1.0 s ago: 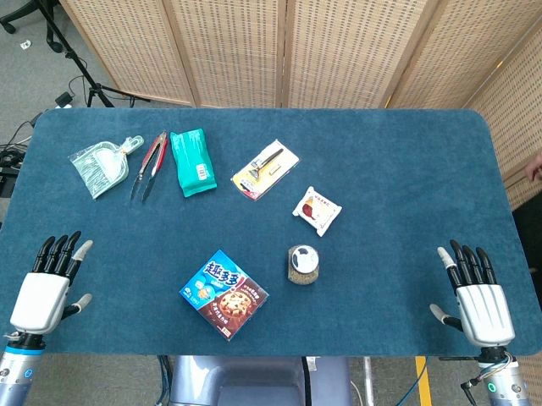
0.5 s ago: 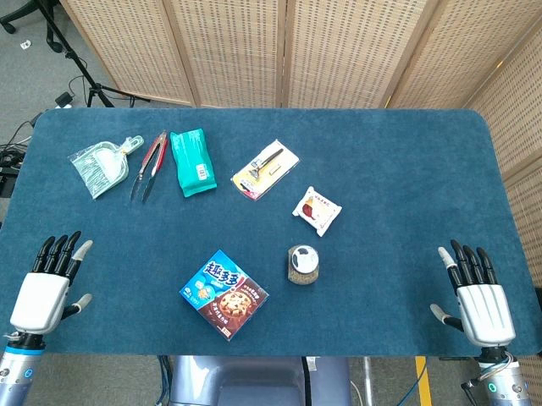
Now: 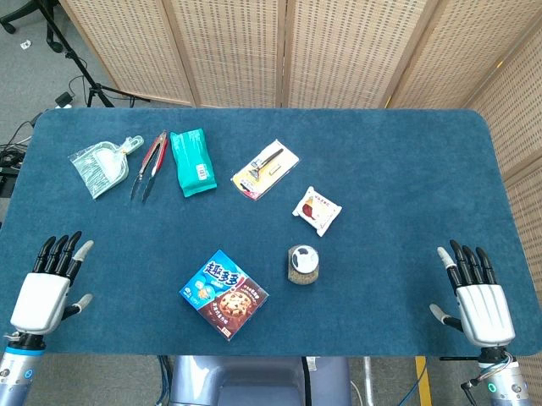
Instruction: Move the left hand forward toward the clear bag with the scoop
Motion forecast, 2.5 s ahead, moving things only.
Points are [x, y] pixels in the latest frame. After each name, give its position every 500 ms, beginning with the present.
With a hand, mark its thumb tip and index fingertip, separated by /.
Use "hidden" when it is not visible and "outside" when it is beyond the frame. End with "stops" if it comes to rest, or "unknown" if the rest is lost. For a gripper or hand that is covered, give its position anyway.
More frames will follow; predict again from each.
left robot hand: [91, 296]/[91, 242] [90, 291]/[90, 238] [92, 241]/[98, 199] [96, 204]/[108, 172] [107, 193]/[118, 167] [123, 197]/[135, 176]

